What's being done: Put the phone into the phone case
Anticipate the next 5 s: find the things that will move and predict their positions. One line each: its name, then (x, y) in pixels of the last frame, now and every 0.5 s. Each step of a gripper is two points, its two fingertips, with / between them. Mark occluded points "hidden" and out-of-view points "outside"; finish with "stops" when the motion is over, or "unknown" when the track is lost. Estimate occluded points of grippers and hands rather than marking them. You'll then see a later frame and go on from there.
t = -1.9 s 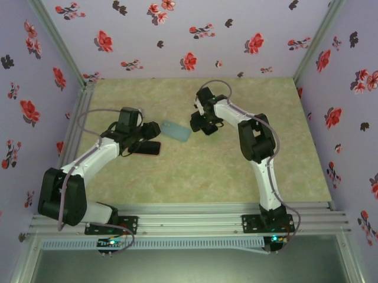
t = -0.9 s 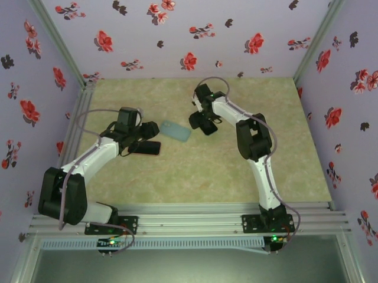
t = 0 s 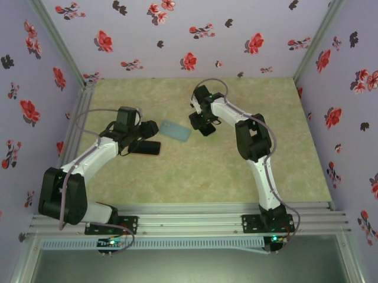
black phone: (202, 123) (203, 124) (205, 126) (207, 129) (206, 130) (206, 131) (205, 133) (204, 134) (204, 135) stops
robot's left gripper: (148, 132)/(156, 128) (150, 131)/(158, 127) (157, 122)/(165, 119) (169, 117)/(176, 114) (177, 117)/(183, 114) (176, 113)/(180, 110) (179, 117)/(183, 113) (186, 121)/(189, 117) (187, 128)/(190, 124) (190, 128)/(192, 125) (192, 129)/(194, 126)
robot's right gripper: (197, 126)/(208, 121) (198, 126)/(208, 121) (199, 129)/(210, 124) (201, 133)/(212, 128) (198, 136)/(208, 130) (199, 134)/(210, 128) (199, 135)/(209, 128) (197, 138)/(207, 130) stops

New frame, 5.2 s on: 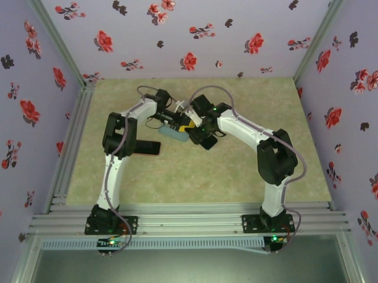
black phone: (203, 136) (203, 136) (203, 136) (202, 134) (202, 132) (199, 119) (200, 115) (201, 119) (204, 117) stops
robot's left gripper: (192, 130)/(194, 127) (193, 131)/(195, 129) (193, 132)/(195, 131) (194, 131)/(194, 130) (195, 130)/(195, 129) (190, 116)/(191, 116) (192, 113)/(193, 112) (192, 117)/(193, 116) (195, 114)/(195, 113) (198, 114)/(198, 113) (198, 115)/(199, 115)
robot's right gripper: (196, 139)/(206, 132) (196, 140)/(206, 132) (196, 140)/(206, 132) (196, 140)/(206, 133) (197, 140)/(209, 131) (212, 126)/(228, 124) (219, 125)/(228, 132) (217, 121)/(223, 129) (216, 120)/(219, 127) (214, 119)/(217, 125) (213, 119)/(216, 123)

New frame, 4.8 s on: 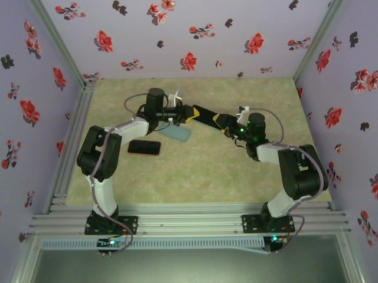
black phone: (207, 117) (207, 118) (207, 118) (207, 117) (206, 118) (206, 118) (205, 119) (202, 121) (200, 121) (201, 122) (202, 126)
light blue phone case: (175, 131) (175, 131) (175, 131) (175, 131) (175, 131) (175, 131) (175, 131) (175, 131) (176, 131) (178, 132) (188, 140)
robot's left gripper: (198, 115)/(199, 114) (198, 116)/(199, 115) (198, 115)/(198, 114) (197, 118)/(200, 115) (197, 115)/(200, 111) (184, 113)/(187, 108) (157, 114)/(160, 109) (156, 123)/(161, 118) (161, 123)/(166, 118) (165, 123)/(171, 120) (175, 130)/(181, 127)
robot's right gripper: (214, 118)/(217, 123) (214, 119)/(216, 123) (215, 120)/(216, 122) (215, 120)/(215, 120) (215, 119)/(215, 120) (215, 120)/(215, 121) (215, 120)/(215, 120) (211, 124)/(211, 125) (209, 122)/(210, 123) (209, 122)/(210, 123) (211, 127)/(212, 127)

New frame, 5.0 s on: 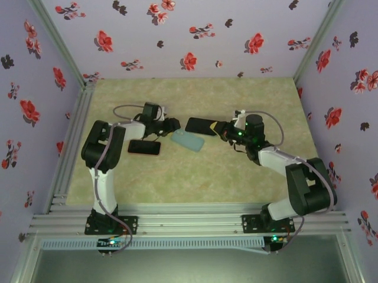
black phone: (202, 126) (204, 131) (205, 139) (203, 144) (201, 143) (199, 142) (197, 141) (193, 141) (191, 140) stops
robot's right gripper: (211, 127)/(212, 128) (213, 131)/(213, 132) (213, 138)/(214, 139) (211, 144)/(211, 145) (210, 144)/(211, 145) (208, 143)/(208, 144) (205, 141)/(206, 142) (200, 141)/(201, 142) stops

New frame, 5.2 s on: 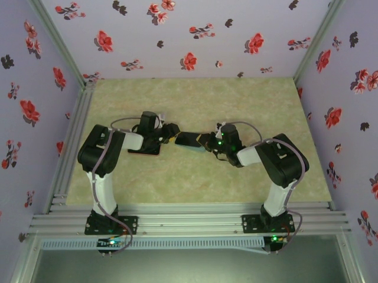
black phone: (190, 140) (189, 139) (189, 141) (189, 142) (191, 143) (193, 145) stops
robot's right gripper: (198, 140)/(198, 141) (197, 140)/(197, 141) (196, 143)/(199, 145) (192, 142)/(199, 146) (194, 145)/(203, 149) (196, 147)/(206, 152) (196, 147)/(209, 152) stops

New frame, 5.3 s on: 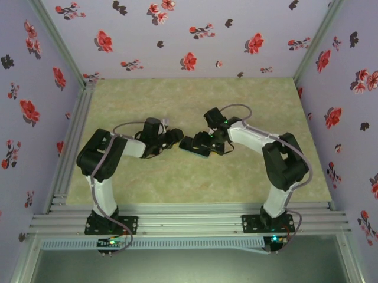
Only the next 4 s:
robot's right gripper: (196, 147)/(212, 152) (207, 154)/(207, 154) (207, 154)/(207, 154) (207, 154)/(207, 154) (208, 156)/(208, 156) stops

